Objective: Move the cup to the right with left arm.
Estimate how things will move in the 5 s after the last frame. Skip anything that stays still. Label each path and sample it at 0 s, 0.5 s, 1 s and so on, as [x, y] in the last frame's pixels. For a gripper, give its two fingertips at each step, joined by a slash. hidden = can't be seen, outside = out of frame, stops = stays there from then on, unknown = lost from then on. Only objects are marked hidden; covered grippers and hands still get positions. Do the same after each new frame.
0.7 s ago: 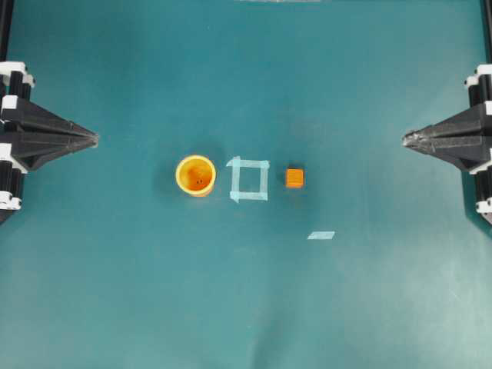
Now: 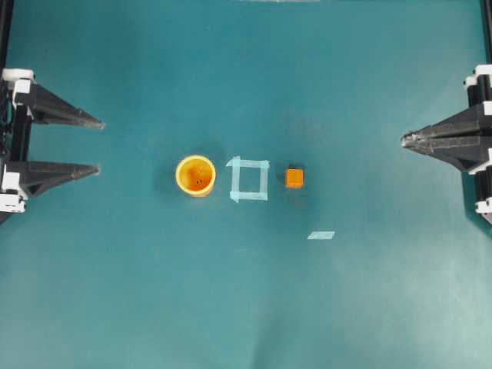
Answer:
orange cup: [196, 176] [196, 176] [196, 176] [197, 176] [198, 176] [199, 176] [203, 175] [217, 173] [271, 172] [321, 173] [365, 172]
robot's left gripper: [98, 116]/[93, 170] [126, 136]/[122, 188] [162, 150]/[160, 202] [178, 149]/[179, 197] [200, 151]/[201, 199] [212, 155]/[213, 203] [216, 161]/[216, 201] [229, 157]/[230, 198] [284, 155]/[284, 199] [336, 156]/[337, 201] [378, 156]/[380, 200]

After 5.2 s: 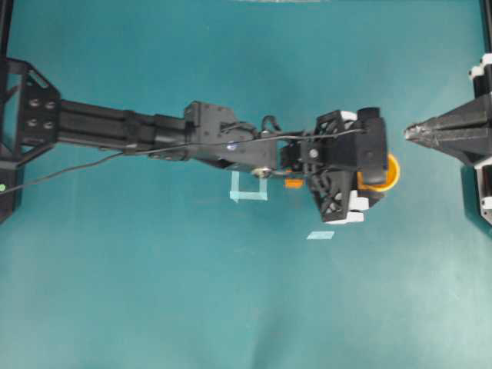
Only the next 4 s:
orange cup: [379, 171] [405, 168] stops
robot's left gripper: [391, 154]/[393, 198] [420, 152]/[423, 195] stops

